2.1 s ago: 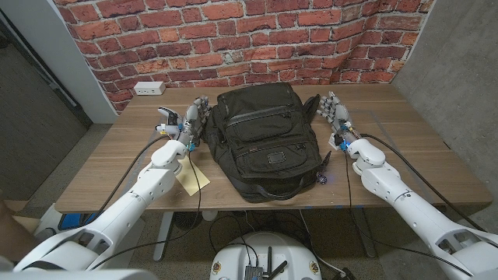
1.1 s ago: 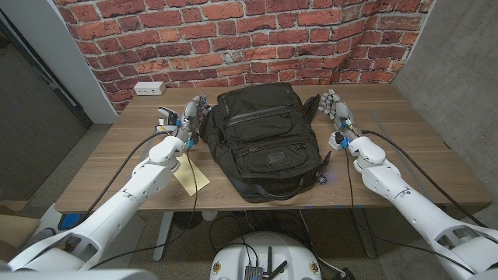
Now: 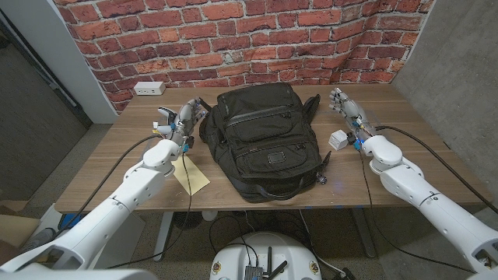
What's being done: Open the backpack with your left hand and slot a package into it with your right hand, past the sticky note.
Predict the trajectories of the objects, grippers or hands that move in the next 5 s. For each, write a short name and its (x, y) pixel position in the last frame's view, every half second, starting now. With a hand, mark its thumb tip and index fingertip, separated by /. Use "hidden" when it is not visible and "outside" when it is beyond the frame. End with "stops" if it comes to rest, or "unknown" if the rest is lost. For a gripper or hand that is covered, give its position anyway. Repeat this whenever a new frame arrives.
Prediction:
right hand: (341, 95)/(337, 89) (337, 96)/(335, 92) (336, 100)/(334, 96) (330, 104)/(335, 100) (328, 114)/(338, 105) (328, 123)/(338, 109) (329, 132)/(339, 113) (330, 139)/(337, 117) (332, 143)/(336, 122) (334, 143)/(336, 127) (337, 142)/(335, 129)

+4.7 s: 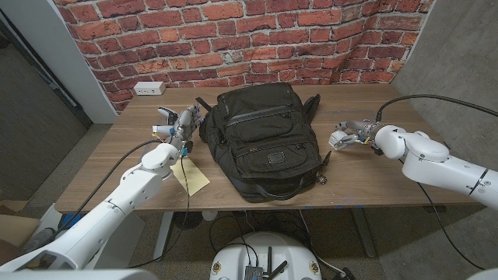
left hand: (191, 110)/(197, 107) (191, 111)/(198, 107) (192, 111)/(198, 107) (192, 111)/(198, 107) (191, 110)/(198, 106) (191, 109)/(198, 105) (192, 107)/(199, 103) (192, 106)/(199, 101) (192, 104)/(200, 99) stops
right hand: (335, 143)/(335, 128) (338, 141)/(335, 129) (338, 139)/(335, 129) (338, 138)/(335, 129) (338, 136)/(335, 127) (338, 134)/(335, 125) (337, 131)/(334, 123) (336, 129)/(333, 121) (335, 128)/(331, 120) stops

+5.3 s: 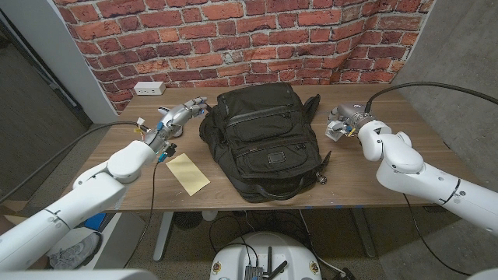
small white box: (335, 131) (335, 131) (335, 130) (335, 130) (334, 129) (333, 127) (332, 126) (331, 125) (329, 124) stops
left hand: (205, 106)/(207, 98) (213, 110)/(215, 100) (219, 114)/(222, 103) (225, 120)/(228, 106) (228, 126)/(232, 110) (228, 132)/(233, 115) (227, 140)/(234, 121) (228, 147)/(236, 127) (230, 156)/(239, 135) (233, 166)/(242, 145) (235, 175)/(246, 153)
right hand: (332, 128)/(329, 119) (332, 128)/(329, 119) (332, 128)/(329, 119) (331, 128)/(328, 119) (331, 126)/(328, 117) (330, 124)/(327, 116) (329, 123)/(326, 114) (328, 122)/(325, 113) (327, 121)/(323, 113) stops

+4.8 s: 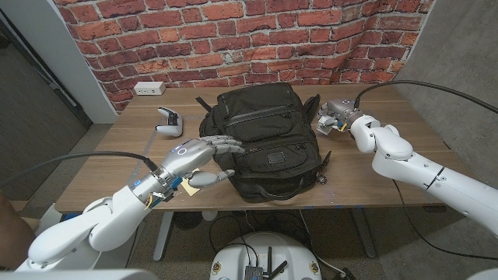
left hand: (234, 172)/(244, 151) (236, 180)/(248, 157) (238, 186)/(252, 161) (240, 189)/(255, 164) (240, 188)/(258, 164) (241, 185)/(258, 163) (243, 183)/(259, 162) (245, 182)/(261, 161) (248, 181)/(261, 161) (249, 178)/(260, 163) (248, 174)/(256, 165)

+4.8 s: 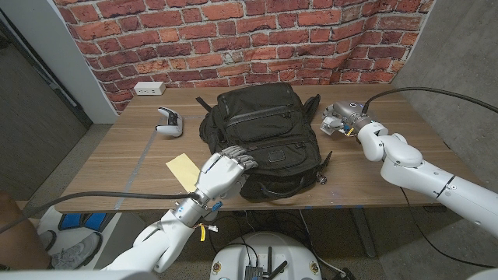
small white box: (331, 126) (331, 126) (332, 126) (333, 126) (336, 126) (338, 126) (340, 125) stops
left hand: (248, 176)/(258, 166) (247, 172)/(255, 164) (246, 168)/(252, 161) (244, 163)/(250, 157) (243, 155)/(249, 149) (243, 148)/(249, 142) (242, 140)/(249, 134) (241, 132)/(247, 126) (237, 124)/(244, 117) (235, 116)/(241, 109) (233, 108)/(240, 101)
right hand: (328, 124)/(324, 114) (329, 124)/(325, 115) (330, 124)/(326, 115) (331, 124)/(327, 115) (334, 124)/(330, 115) (337, 123)/(332, 114) (339, 122)/(334, 113) stops

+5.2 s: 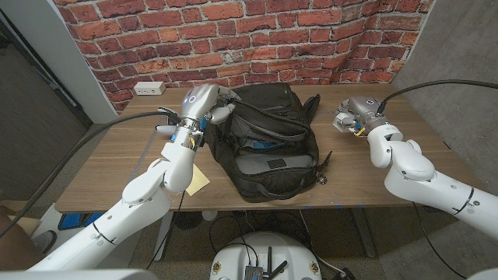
small white box: (343, 122) (345, 124) (346, 124) (347, 126) (347, 128) (348, 132) (347, 135) (347, 138) (345, 142) (339, 144) (331, 144)
left hand: (233, 106)/(240, 99) (233, 100)/(239, 93) (233, 94)/(238, 87) (232, 88)/(237, 81) (233, 83)/(238, 77) (233, 81)/(239, 74) (236, 79)/(240, 72) (237, 78)/(241, 71) (238, 76)/(242, 69) (241, 75)/(245, 68) (243, 75)/(247, 68)
right hand: (342, 121)/(338, 110) (343, 122)/(339, 111) (344, 123)/(341, 112) (344, 124)/(341, 114) (344, 127)/(342, 116) (345, 131)/(342, 120) (344, 134)/(342, 122) (343, 138)/(341, 125) (342, 142)/(339, 128) (338, 146)/(334, 131) (331, 148)/(326, 132)

